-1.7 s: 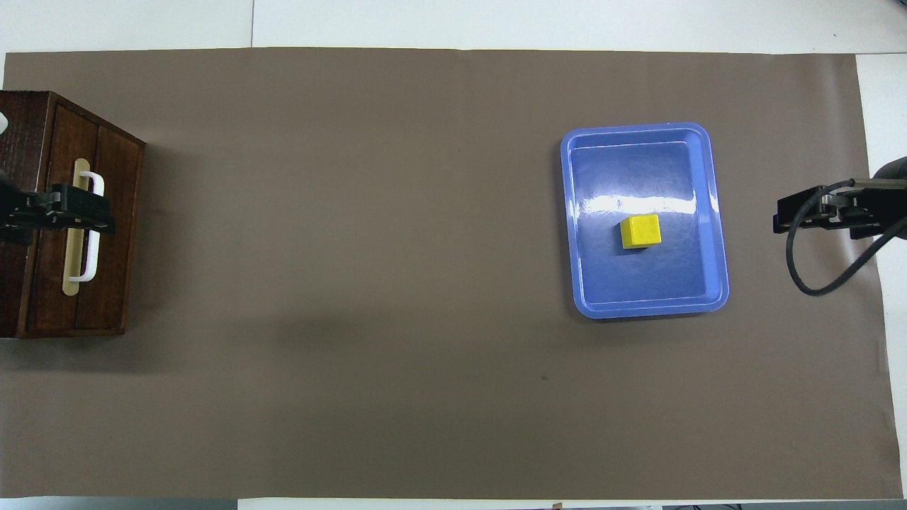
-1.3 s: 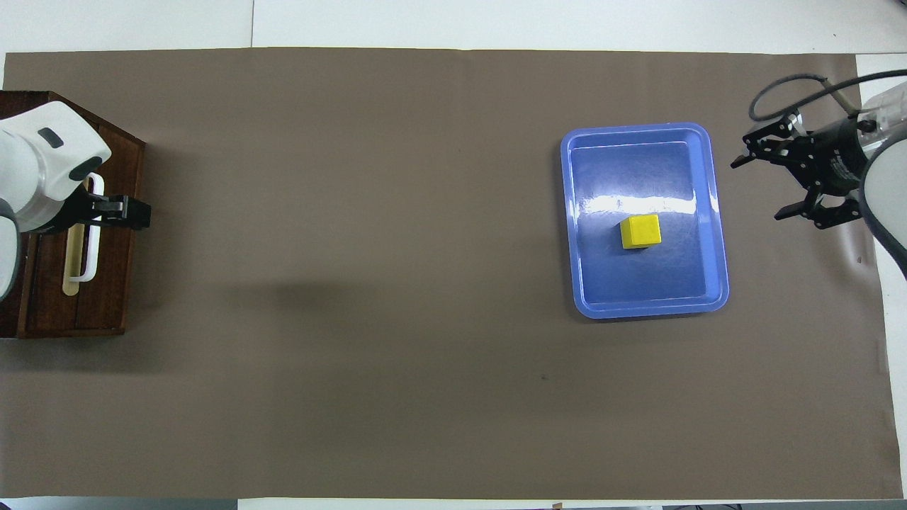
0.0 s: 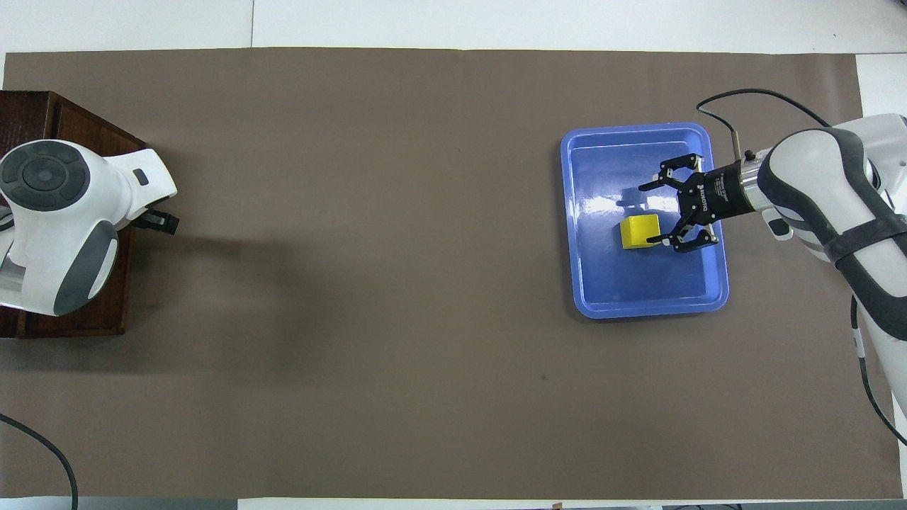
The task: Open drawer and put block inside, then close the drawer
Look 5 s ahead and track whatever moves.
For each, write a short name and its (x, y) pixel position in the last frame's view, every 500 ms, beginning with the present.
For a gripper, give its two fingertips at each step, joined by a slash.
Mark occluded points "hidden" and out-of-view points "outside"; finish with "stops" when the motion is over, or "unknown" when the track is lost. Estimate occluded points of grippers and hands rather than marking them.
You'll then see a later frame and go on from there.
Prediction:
yellow block: (641, 232) (641, 233) (641, 237) (643, 238) (643, 238) (643, 238) (640, 231) (634, 216) (519, 193) (432, 202) (425, 202)
wooden drawer with white handle: (59, 221) (72, 221) (97, 221) (106, 222) stops
robot's left gripper: (145, 218)/(82, 200) (209, 210)/(149, 198) (235, 213)/(176, 202) (228, 207)/(166, 197) (215, 187)/(145, 191) (226, 163)/(176, 211) (247, 160)/(236, 226) (272, 163)/(276, 227) (330, 157)/(340, 220) (362, 178)/(373, 236) (389, 172)/(400, 230)
robot's right gripper: (648, 237)/(641, 189) (649, 240)/(641, 193) (652, 243)/(644, 196) (653, 250)/(641, 202) (653, 257)/(641, 210) (662, 261)/(651, 215) (656, 255)/(649, 223) (646, 222)/(639, 192) (536, 198)/(528, 164) (442, 217)/(435, 183) (443, 215)/(437, 181)

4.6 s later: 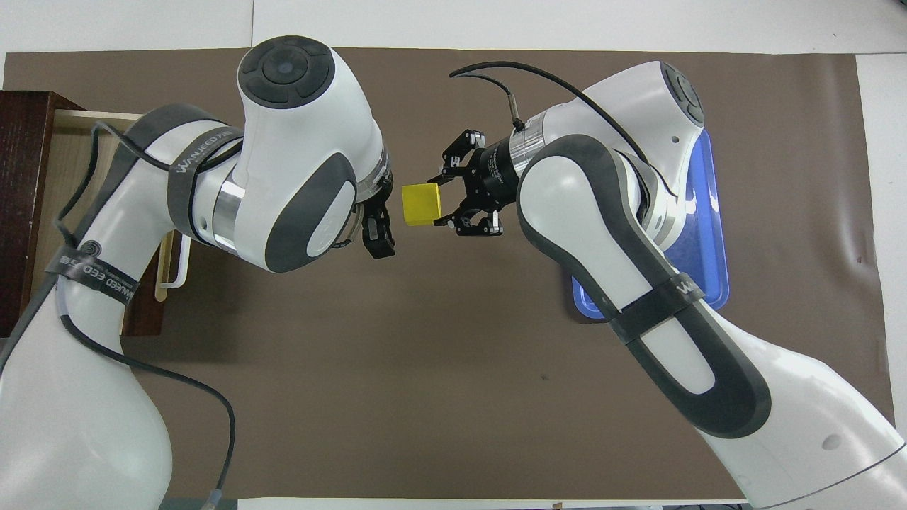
yellow block: (421, 204) (426, 202) (427, 201) (423, 204) (421, 204) (347, 201) (230, 200) (90, 209) (72, 229) (98, 255) (105, 261)
robot's left gripper: (367, 180)/(378, 237) (391, 171)/(403, 229) (406, 179)/(415, 237) (405, 187)/(410, 221) (405, 185)/(410, 219) (377, 190)/(381, 225) (183, 178)/(183, 219) (58, 186)/(51, 226) (49, 215)/(45, 253) (81, 237)/(80, 271) (71, 221)/(67, 275)
robot's right gripper: (439, 218)/(432, 184) (443, 215)/(437, 181) (442, 215)/(436, 181) (441, 220)/(434, 187) (441, 219)/(435, 185) (501, 198)/(494, 137) (643, 212)/(609, 155) (789, 222)/(719, 204) (836, 217)/(759, 218) (843, 208)/(766, 208) (842, 216)/(765, 216)

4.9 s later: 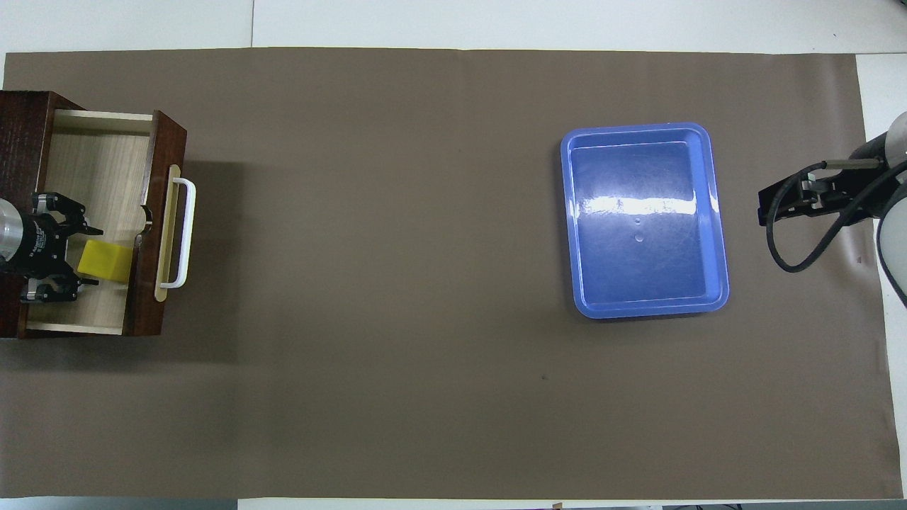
wooden drawer with white handle: (106, 222) (106, 222) (106, 222) (99, 222) (69, 221) (59, 221) stops
robot's left gripper: (80, 232)/(78, 275) (141, 192)/(134, 257) (168, 203)/(162, 263) (136, 201)/(127, 261) (50, 202)/(38, 263) (33, 201)/(8, 263) (64, 245)/outside (84, 269)/(1, 291) (108, 253)/(28, 267) (99, 248)/(16, 253) (111, 244)/(29, 246)

